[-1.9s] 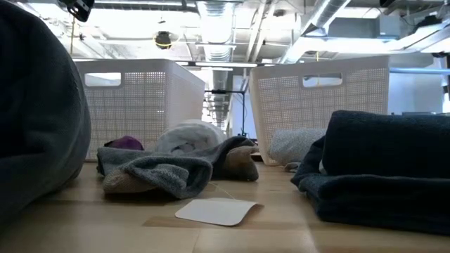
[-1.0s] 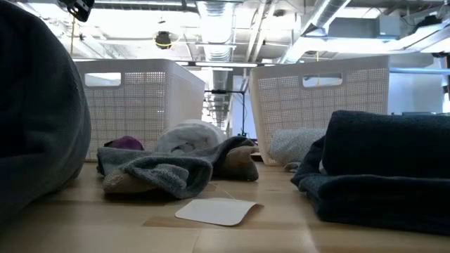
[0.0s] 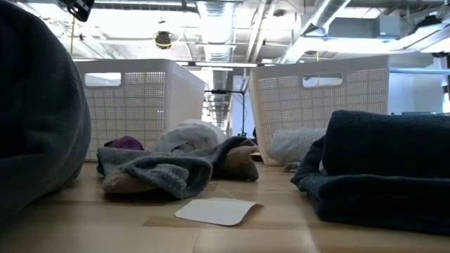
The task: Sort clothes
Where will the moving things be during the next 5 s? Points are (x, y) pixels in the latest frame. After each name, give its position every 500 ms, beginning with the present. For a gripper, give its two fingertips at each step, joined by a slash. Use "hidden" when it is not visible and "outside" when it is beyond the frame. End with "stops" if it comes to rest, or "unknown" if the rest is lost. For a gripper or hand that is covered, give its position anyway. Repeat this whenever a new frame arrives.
light blue garment: (330, 149) (330, 149) (330, 149) (329, 149) (328, 149) (322, 149) (312, 149) (306, 147) (290, 133) (272, 77) (253, 21)
robot's left gripper: outside outside outside outside outside outside outside outside outside outside (162, 9)/(159, 4)
robot's right gripper: outside (335, 24)/(333, 28) outside (372, 39)/(361, 54) (389, 129)/(384, 127) (361, 171)/(366, 167) (353, 187)/(357, 184) (354, 183)/(354, 181) (328, 144)/(327, 144) (290, 51)/(288, 55) outside

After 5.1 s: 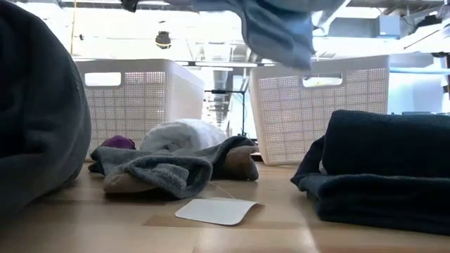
light blue garment: (262, 6) (247, 3) hidden hidden (190, 4) (191, 4) (192, 4) (191, 4) (176, 5) (154, 10) (143, 39)
robot's left gripper: outside outside outside outside outside outside outside outside outside outside (150, 37)/(151, 39)
robot's right gripper: outside outside outside outside outside outside outside outside outside outside outside/(286, 3)

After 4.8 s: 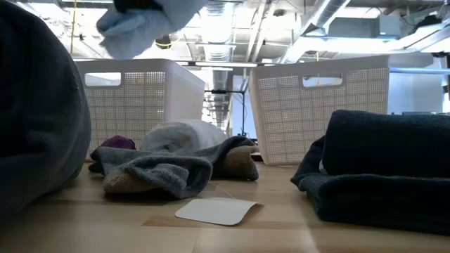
light blue garment: (148, 20) (136, 69) (128, 106) (129, 121) stops
robot's left gripper: (159, 14)/(160, 16) (143, 66)/(143, 67) (132, 109)/(130, 110) (129, 139)/(126, 141) (137, 128)/(134, 130) (137, 111)/(132, 115) (142, 58)/(140, 59) (96, 28)/(82, 10) (41, 38)/(5, 8) outside outside
robot's right gripper: outside outside/(293, 3) outside outside outside outside outside outside outside outside/(281, 1) (266, 9)/(270, 19)

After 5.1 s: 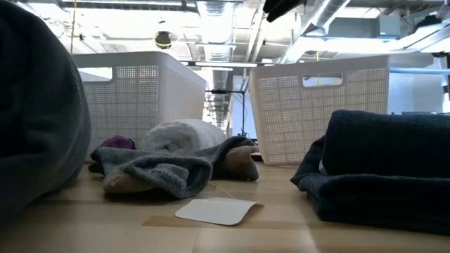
white garment: hidden hidden hidden hidden hidden hidden hidden (137, 3) (171, 2) (188, 3) (206, 5)
robot's right gripper: (265, 12)/(269, 21) (260, 3)/(264, 14) outside/(265, 6) outside/(266, 2) outside outside outside outside outside outside outside

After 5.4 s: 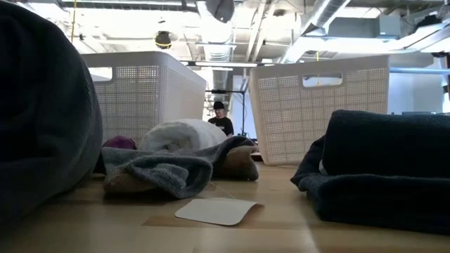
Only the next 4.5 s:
white garment: (220, 6) (246, 13) (271, 20) (292, 46) (309, 88) (318, 110) (321, 117) (324, 125) (321, 126) (318, 126)
robot's left gripper: outside outside outside (156, 5)/outside (155, 5)/outside (155, 6)/outside (158, 2)/outside (159, 1)/outside (158, 1)/outside (156, 3)/outside
robot's right gripper: outside outside outside (267, 35)/(267, 34) (285, 73)/(286, 72) (296, 103)/(296, 103) (293, 120)/(294, 119) (292, 132)/(294, 131) (281, 121)/(286, 119) (270, 95)/(276, 93)

